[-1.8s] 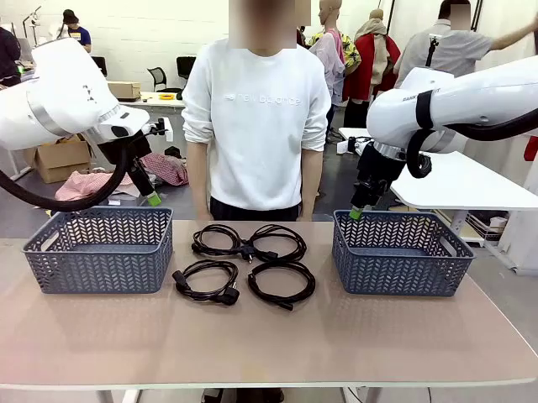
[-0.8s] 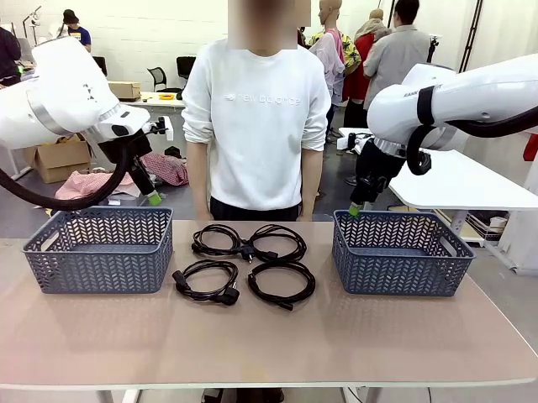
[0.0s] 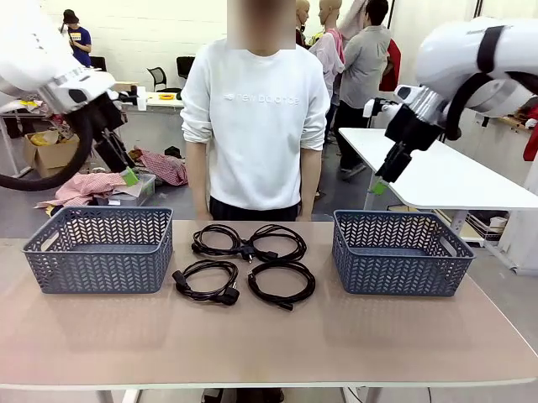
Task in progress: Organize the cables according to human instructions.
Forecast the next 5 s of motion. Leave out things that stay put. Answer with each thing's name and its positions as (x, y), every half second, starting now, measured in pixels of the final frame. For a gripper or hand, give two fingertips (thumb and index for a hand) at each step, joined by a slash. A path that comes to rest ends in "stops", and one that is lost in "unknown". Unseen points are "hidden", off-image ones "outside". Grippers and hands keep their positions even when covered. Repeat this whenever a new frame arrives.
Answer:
hand on the left: (210, 228)/(206, 239) (210, 228)/(206, 239) (210, 228)/(206, 239) (188, 206)/(181, 217) (165, 183)/(156, 195) (145, 166)/(134, 179) (137, 174)/(126, 189) (134, 176)/(123, 194) (131, 178)/(120, 197) (128, 181)/(117, 199) (126, 182)/(115, 201)
hand on the right: (298, 228)/(302, 240) (298, 228)/(302, 240) (298, 228)/(303, 240) (301, 228)/(305, 240) (304, 228)/(307, 240) (307, 227)/(311, 239) (313, 225)/(316, 237) (311, 225)/(314, 237) (307, 226)/(311, 237) (304, 226)/(307, 238) (303, 226)/(306, 238)
robot's left gripper: (134, 184)/(133, 169) (114, 175)/(116, 161) (105, 174)/(105, 159) (107, 176)/(108, 161) (107, 175)/(108, 161) (107, 175)/(108, 161) (107, 176)/(108, 161) (107, 176)/(108, 161) (118, 184)/(123, 165) (153, 215)/(168, 192) (165, 246)/(180, 220)
robot's right gripper: (378, 180)/(374, 193) (398, 178)/(397, 193) (408, 181)/(408, 196) stops

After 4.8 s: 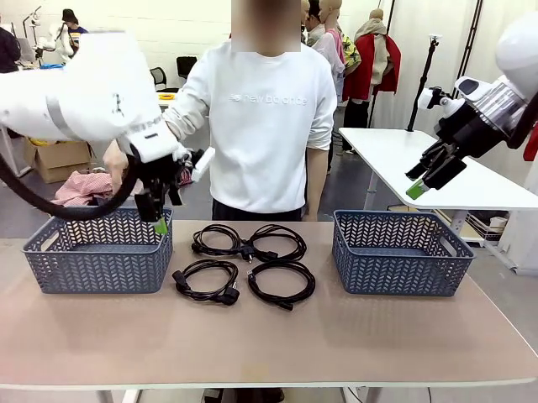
hand on the left: (126, 182)/(115, 200) (126, 182)/(115, 201) (125, 182)/(114, 201) (125, 182)/(114, 201) (125, 181)/(113, 199) (124, 180)/(111, 199) (124, 179)/(111, 198) (124, 179)/(111, 198) (124, 179)/(111, 198) (127, 175)/(115, 192) (146, 174)/(135, 187)
robot's left gripper: (163, 230)/(179, 205) (169, 267)/(183, 239) (172, 273)/(187, 246) (172, 276)/(187, 248) (185, 291)/(199, 267) (189, 302)/(203, 278) (184, 308)/(199, 284) (187, 310)/(200, 290) (192, 305)/(197, 296) (194, 303)/(197, 299) (197, 296)/(200, 292)

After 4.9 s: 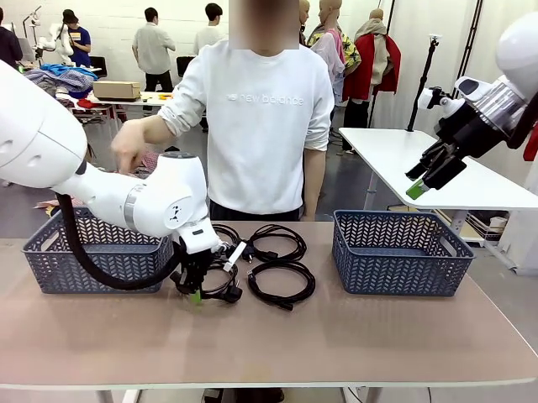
coiled black power cable: (207, 280) (207, 244) (174, 201) (132, 190) (107, 204) (109, 221) (111, 237) (113, 254) (114, 260) stops
hand on the left: (134, 166)/(123, 180) (191, 206)/(183, 219) (206, 219)/(201, 231) stops
robot's left gripper: (197, 299)/(198, 297) (199, 263)/(201, 259) (172, 215)/(175, 211) (121, 202)/(122, 197) (98, 229)/(99, 224) (109, 235)/(109, 231) (109, 236)/(112, 222) (107, 233)/(112, 210) (106, 235)/(111, 212) (106, 235)/(111, 212) (124, 227)/(126, 204)

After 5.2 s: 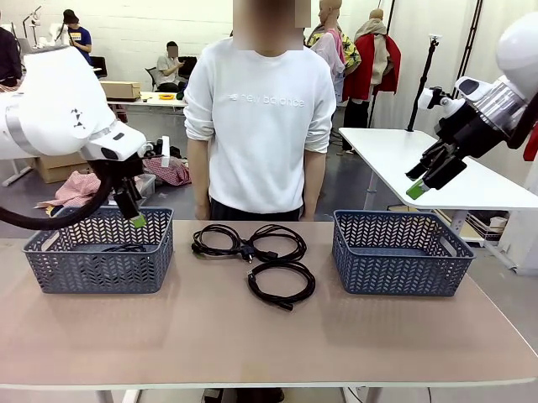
hand on the left: (208, 220)/(204, 232) (209, 220)/(205, 232) (208, 218)/(202, 229) (167, 194)/(158, 208) (134, 175)/(123, 193) (129, 181)/(118, 201) (126, 183)/(116, 205) (124, 184)/(114, 207) (123, 184)/(112, 206) stops
robot's left gripper: (139, 225)/(138, 201) (169, 227)/(165, 206) (180, 229)/(176, 207) (180, 229)/(176, 208) (180, 229)/(176, 208) (180, 229)/(176, 208) (180, 229)/(176, 208) (189, 221)/(190, 197) (209, 224)/(213, 203) (211, 225)/(214, 205) (212, 226)/(216, 206)

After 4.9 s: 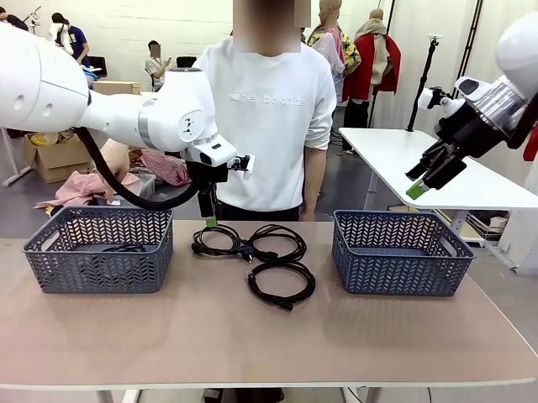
coiled black power cable: (221, 242) (221, 242) (221, 242) (221, 242) (221, 242) (221, 242) (221, 241) (220, 241) (218, 238) (219, 202) (186, 172)
hand on the left: (120, 184)/(110, 204) (120, 183)/(109, 203) (120, 184)/(110, 205) (119, 185)/(109, 206) (119, 185)/(109, 205) (119, 185)/(109, 205) (119, 185)/(109, 205) (119, 185)/(109, 205) (119, 185)/(109, 205) (134, 166)/(124, 182) (195, 201)/(189, 211)
robot's left gripper: (212, 226)/(215, 206) (212, 235)/(215, 216) (216, 255)/(220, 237) (213, 262)/(217, 244) (213, 264)/(217, 246) (216, 264)/(219, 248) (217, 259)/(219, 253) (218, 255)/(218, 255) (217, 253)/(217, 249) (218, 216)/(218, 213) (193, 181)/(194, 177)

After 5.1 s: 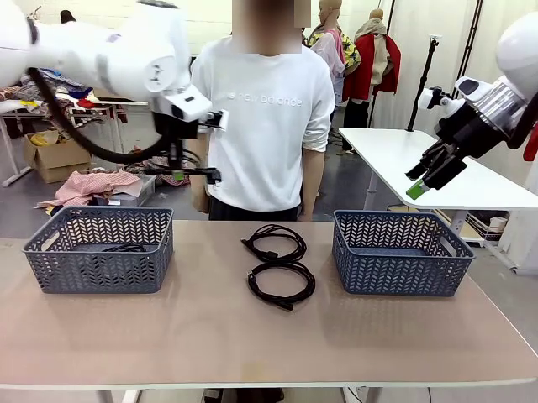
coiled black power cable: (179, 165) (127, 185) (108, 203) (109, 215) (117, 249) stops
hand on the left: (207, 208)/(203, 217) (210, 216)/(206, 227) stops
robot's left gripper: (181, 179)/(181, 175) (123, 199)/(122, 195) (111, 215)/(110, 211) (115, 226)/(112, 218) (117, 227)/(111, 209) (119, 228)/(111, 208) (121, 229)/(113, 209) (127, 227)/(119, 207) (171, 225)/(161, 206) (180, 236)/(173, 217) (180, 236)/(173, 217)

